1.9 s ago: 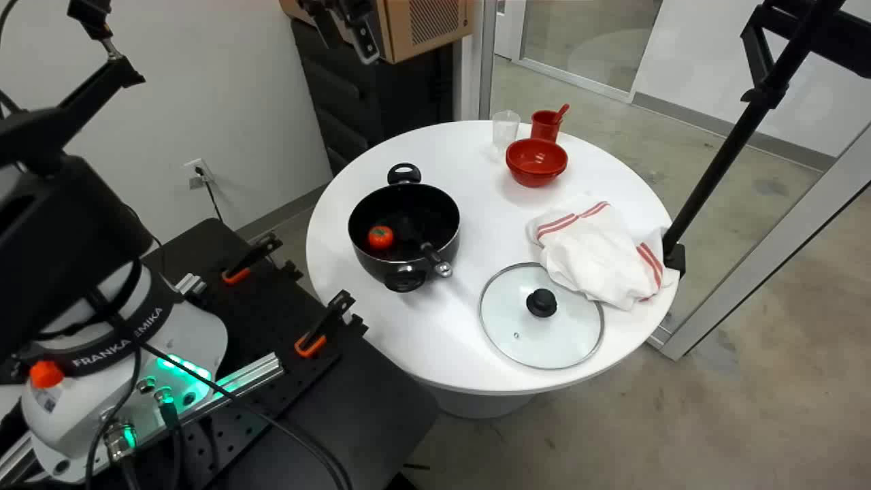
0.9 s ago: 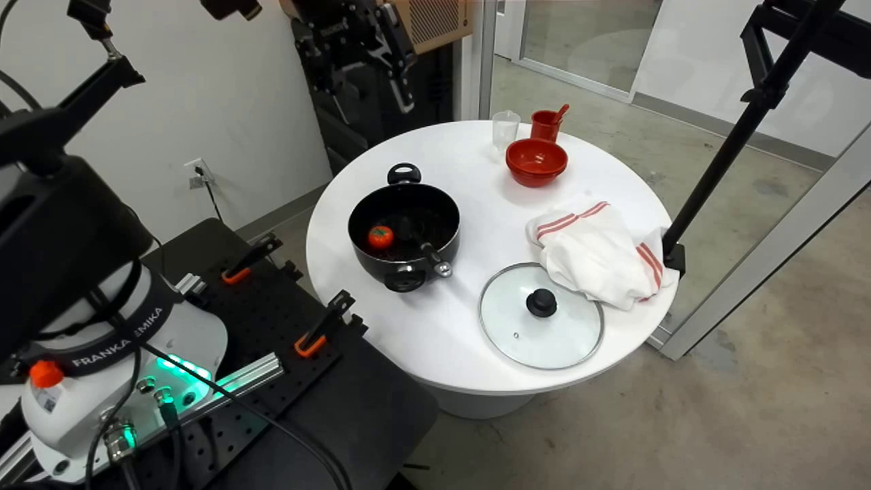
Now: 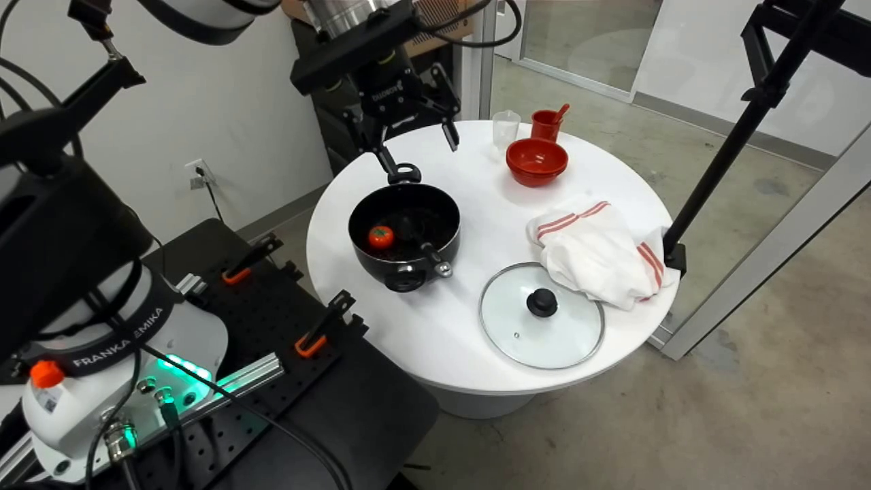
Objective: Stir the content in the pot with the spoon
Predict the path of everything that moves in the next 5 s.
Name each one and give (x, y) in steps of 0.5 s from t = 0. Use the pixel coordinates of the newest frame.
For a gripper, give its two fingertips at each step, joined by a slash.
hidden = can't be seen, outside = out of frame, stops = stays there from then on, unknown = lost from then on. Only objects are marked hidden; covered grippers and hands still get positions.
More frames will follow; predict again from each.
gripper: (456, 148)/(401, 171) (461, 177)/(404, 201) (465, 209)/(410, 235) (459, 229)/(408, 249) (473, 247)/(425, 266) (477, 260)/(430, 281) (469, 268)/(427, 289) (454, 276)/(437, 285) (449, 272)/(435, 279) (452, 245)/(437, 252) (452, 242)/(435, 250)

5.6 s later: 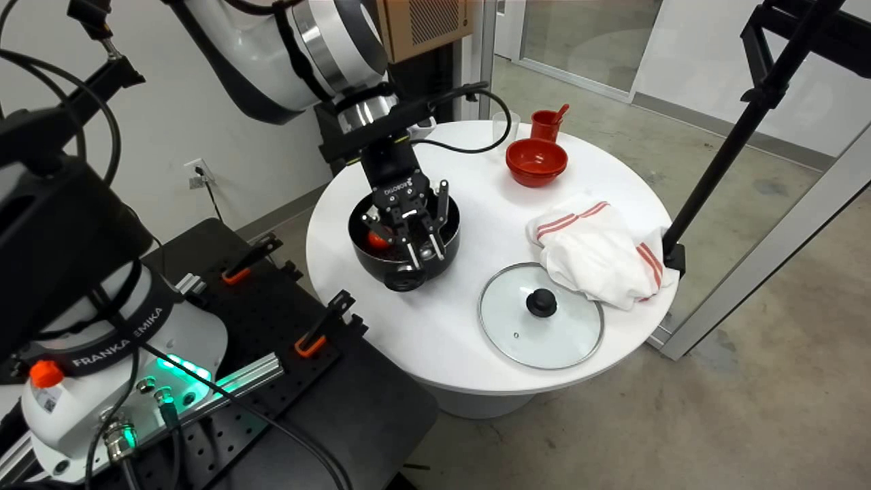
black spoon with metal handle: (416, 234) (402, 252) (393, 258) (395, 240) (397, 226) (406, 223) (408, 223) (400, 228) (392, 232) (394, 226) (399, 217)
gripper: (444, 257)/(426, 265) (427, 279)/(408, 287) (409, 292)/(391, 300) (416, 264)/(400, 272) (420, 240)/(406, 247) (430, 239)/(416, 248) (441, 234)/(427, 243) (431, 244)/(416, 254) (411, 248)/(397, 258) (406, 249)/(392, 260) (423, 230)/(410, 239)

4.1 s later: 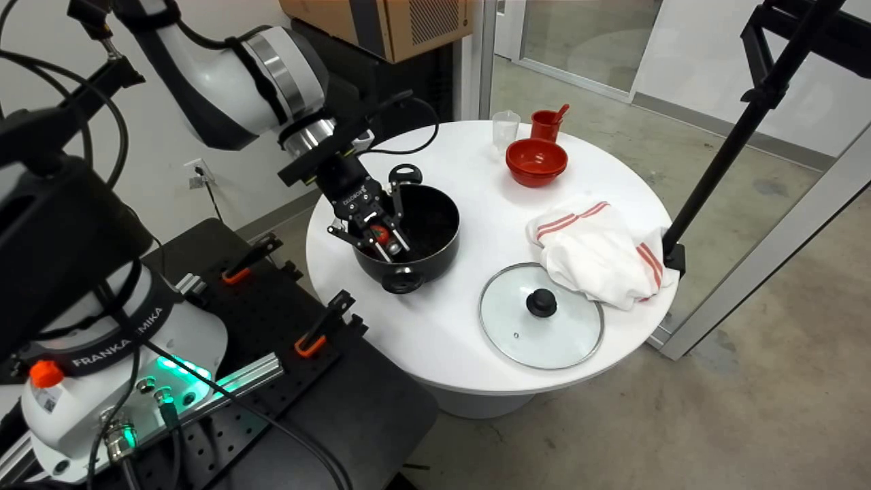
black pot: (404, 233) (405, 228) (407, 223) (408, 218) stops
black spoon with metal handle: (391, 233) (395, 224) (400, 216) (413, 213) (421, 216) (408, 228) (393, 230) (382, 230) (378, 230) (376, 221) (399, 203)
red tomato: (381, 235) (382, 230) (382, 224) (385, 219) (387, 215) (389, 213) (389, 212) (389, 212) (391, 211) (392, 208) hidden
gripper: (410, 248)/(396, 258) (406, 248)/(393, 258) (425, 228)/(413, 237) (443, 219)/(431, 228) (460, 230)/(447, 241) (444, 244)/(429, 256) (423, 247)/(409, 259) (409, 245)/(396, 257) (395, 239)/(384, 251) (395, 233)/(385, 245) (433, 205)/(423, 217)

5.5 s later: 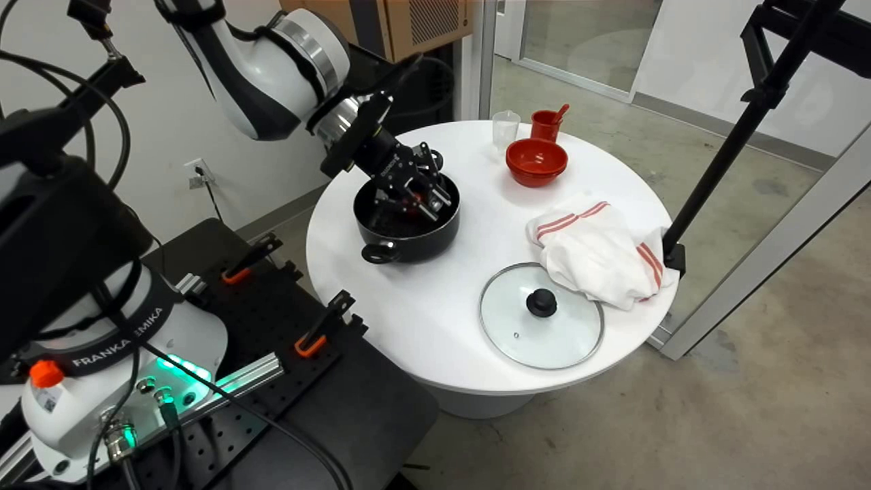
black pot: (407, 212) (407, 212) (407, 212) (407, 212) (407, 212) (406, 212) (399, 207) (393, 202) stops
black spoon with metal handle: (412, 203) (422, 197) (428, 193) (414, 203) (412, 199) (416, 174) (402, 150) (389, 139) (398, 145) (416, 159) (434, 172)
gripper: (450, 203)/(439, 215) (468, 189)/(458, 203) (478, 190)/(466, 204) (456, 201)/(444, 216) (461, 183)/(454, 199) (466, 149)/(465, 166) (442, 106)/(446, 122) (418, 87)/(423, 102) (452, 102)/(454, 118) (490, 116)/(490, 134) (490, 152)/(486, 170)

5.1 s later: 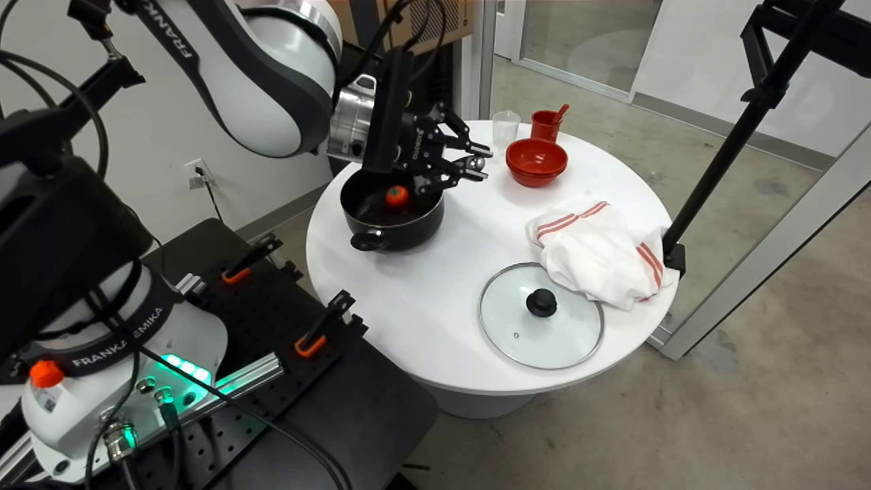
black spoon with metal handle: (437, 174) (437, 174) (435, 170) (431, 169) (424, 172) (412, 163) (389, 145) (387, 142) (401, 141) (410, 154) (400, 173)
gripper: (489, 154)/(485, 172) (492, 154)/(488, 172) (490, 143)/(488, 161) (483, 140)/(483, 157) (470, 147)/(471, 164) (451, 126)/(454, 142) (409, 102)/(414, 116) (407, 98)/(413, 112) (420, 95)/(425, 110) (455, 117)/(457, 133) (448, 150)/(449, 166)

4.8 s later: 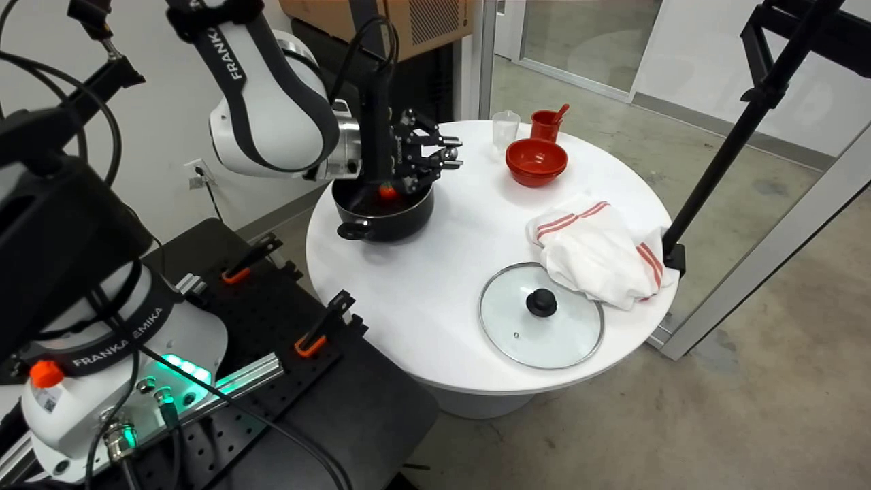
black spoon with metal handle: (411, 171) (383, 174) (373, 163) (365, 153) (373, 143) (399, 135) (425, 134) (446, 133) (467, 144) (470, 170) (468, 200)
gripper: (458, 144)/(459, 160) (424, 144)/(426, 158) (393, 125)/(397, 139) (378, 112)/(384, 125) (391, 95)/(398, 108) (414, 83)/(421, 97) (448, 85)/(454, 100) (472, 88)/(478, 105) (502, 112)/(503, 131) (533, 162)/(526, 181) (507, 222)/(494, 235)

